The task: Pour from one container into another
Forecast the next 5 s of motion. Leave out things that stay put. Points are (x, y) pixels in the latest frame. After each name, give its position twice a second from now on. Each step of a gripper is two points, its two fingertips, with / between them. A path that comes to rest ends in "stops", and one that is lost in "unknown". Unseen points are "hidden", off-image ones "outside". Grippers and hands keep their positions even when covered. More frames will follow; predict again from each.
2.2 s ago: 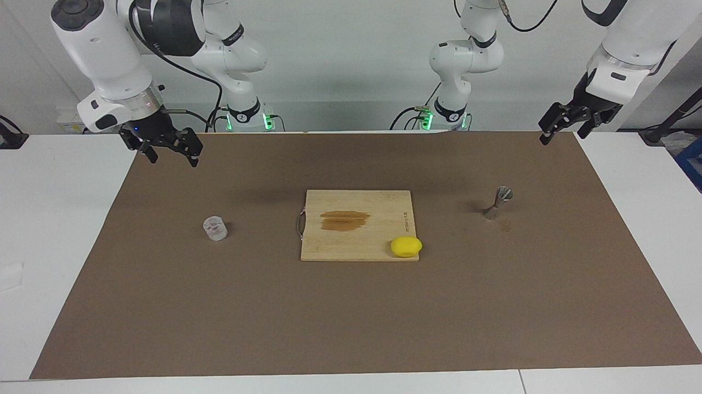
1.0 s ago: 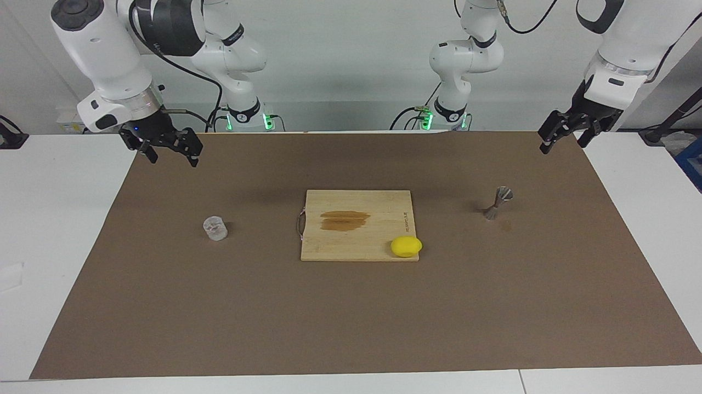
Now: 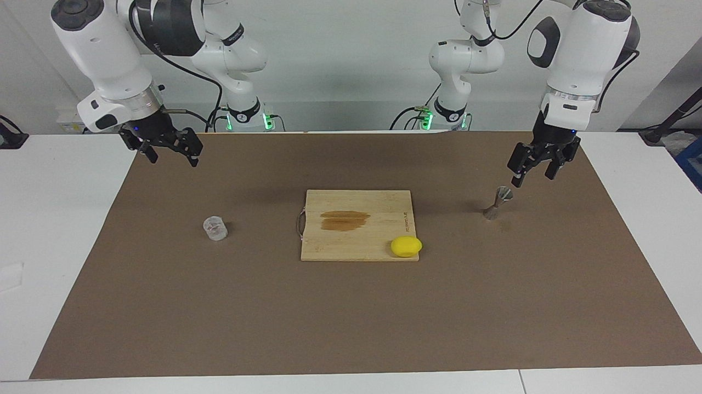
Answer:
robot's left gripper: (519, 184)/(549, 177) (531, 192)/(560, 184) (516, 193)/(546, 186) (511, 177)/(541, 170) (505, 175)/(530, 171) (543, 165)/(561, 169) (536, 167)/(552, 183) (534, 166)/(553, 190) (525, 168)/(541, 196) (505, 168)/(521, 194) (497, 168)/(511, 193)

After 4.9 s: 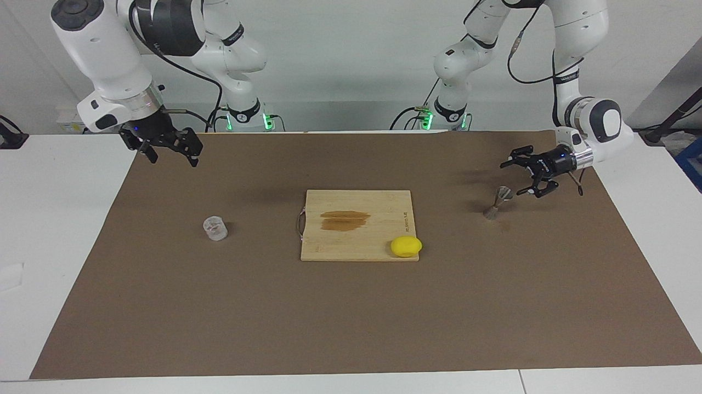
metal jigger: (498, 202) (498, 202) (498, 202) (498, 202) (498, 202) (498, 202) (499, 203) (496, 205) (473, 207) (435, 203) (396, 201)
robot's left gripper: (498, 167)/(512, 192) (495, 169)/(510, 192) (506, 169)/(524, 192) (508, 179)/(528, 201) (499, 183)/(518, 206) (496, 185)/(514, 206) (497, 190)/(508, 203) (498, 191)/(510, 205) (472, 189)/(481, 203) (440, 184)/(445, 198) (393, 185)/(397, 200)

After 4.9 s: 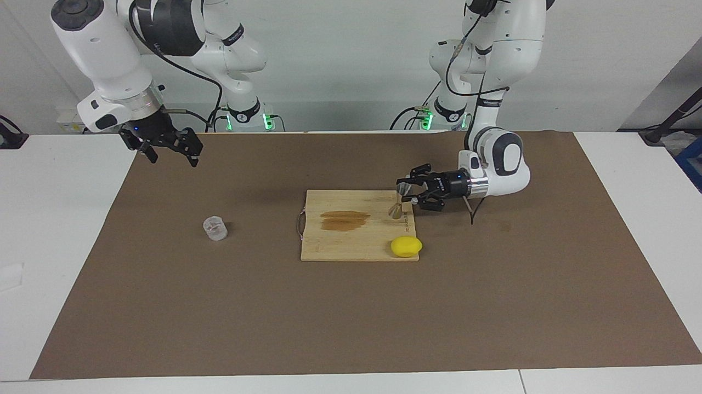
metal jigger: (399, 201) (370, 201) (344, 211) stops
robot's left gripper: (399, 184)/(403, 200) (352, 186)/(357, 201) (335, 197)/(342, 212) (334, 201)/(342, 216) (335, 195)/(348, 221) (342, 190)/(356, 216) (369, 184)/(383, 206) (413, 182)/(424, 202) (465, 175)/(470, 193) (518, 161)/(521, 179) (567, 140)/(569, 158)
robot's right gripper: (156, 160)/(194, 163) (156, 160)/(194, 163) (156, 160)/(194, 163) (156, 160)/(194, 163) (156, 160)/(194, 163) (156, 160)/(194, 163) (161, 163)/(193, 171) (175, 189)/(187, 207) (189, 215)/(191, 239) (198, 223)/(195, 250) (217, 220)/(214, 246)

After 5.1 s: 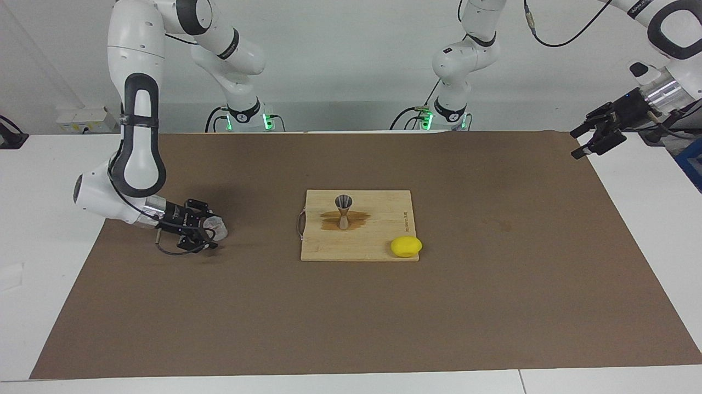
small clear cup: (215, 228) (216, 230) (249, 213) (295, 204) (321, 200) (326, 199) (325, 200) (325, 201) (325, 201) (319, 203) (314, 205)
robot's left gripper: (573, 136)/(575, 155) (565, 124)/(577, 151) (532, 120)/(553, 150) (522, 125)/(557, 143) (523, 133)/(556, 137) (516, 131)/(549, 135) (515, 131)/(548, 135) (518, 135)/(553, 137) (516, 137)/(553, 138) stops
robot's right gripper: (219, 220)/(216, 246) (223, 226)/(221, 240) (255, 208)/(254, 223) (301, 203)/(299, 219) (320, 199)/(320, 214) (324, 198)/(326, 211) (326, 196)/(332, 209) (326, 197)/(332, 209) (324, 198)/(331, 210) (322, 199)/(328, 211) (314, 202)/(316, 217)

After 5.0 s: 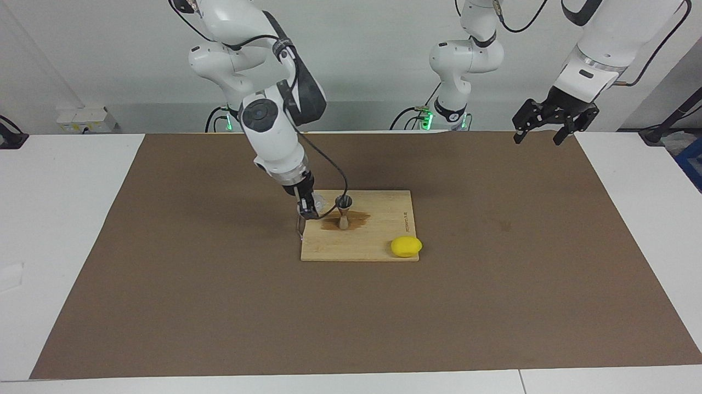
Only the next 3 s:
small clear cup: (314, 205) (259, 219) (231, 227) stops
robot's right gripper: (313, 203)/(315, 217) (263, 217)/(263, 232) (238, 224)/(237, 237) (229, 218)/(227, 238) (205, 197)/(212, 215) (188, 178)/(218, 185) (170, 154)/(206, 161)

